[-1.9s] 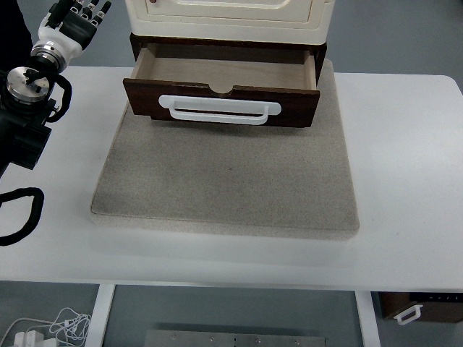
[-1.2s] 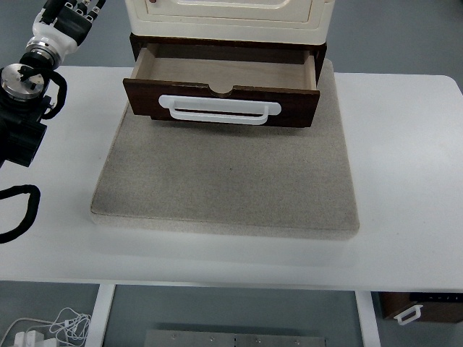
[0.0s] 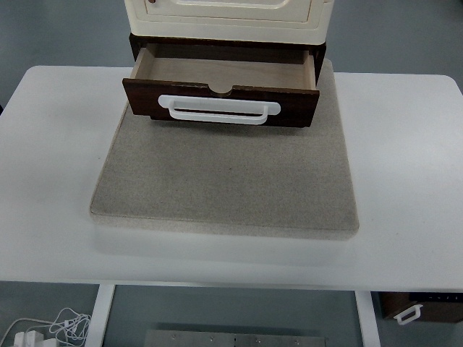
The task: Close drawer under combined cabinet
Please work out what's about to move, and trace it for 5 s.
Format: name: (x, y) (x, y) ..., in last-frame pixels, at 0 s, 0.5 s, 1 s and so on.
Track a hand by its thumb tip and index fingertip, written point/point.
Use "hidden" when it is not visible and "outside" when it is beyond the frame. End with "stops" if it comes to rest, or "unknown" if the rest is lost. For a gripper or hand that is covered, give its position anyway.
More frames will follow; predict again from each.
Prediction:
dark wooden drawer with white handle: (223, 87) (223, 87) (223, 87) (223, 87) (223, 87) (223, 87) (223, 86) (224, 82) (225, 76) (225, 72) (226, 71)
black and white robot hand: outside outside outside (313, 119)/(343, 60) (272, 209)/(325, 157) (220, 204)/(266, 166) (205, 189)/(247, 153) (196, 172)/(234, 137) (193, 153)/(227, 118) (187, 136)/(217, 99) (181, 125)/(207, 93)

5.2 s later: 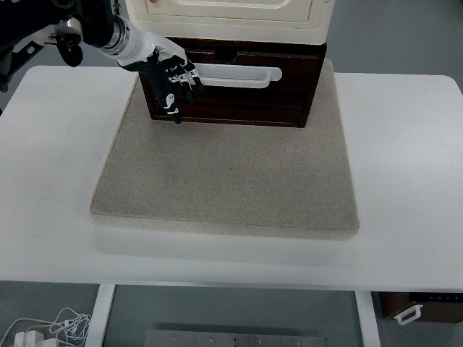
black and white robot hand: (179, 123)/(203, 93) (181, 124)/(207, 91) (183, 122)/(207, 91) (181, 118)/(203, 89) (185, 118)/(207, 87) (195, 119)/(220, 83) (210, 106)/(238, 65) (246, 63)/(278, 13) outside outside outside

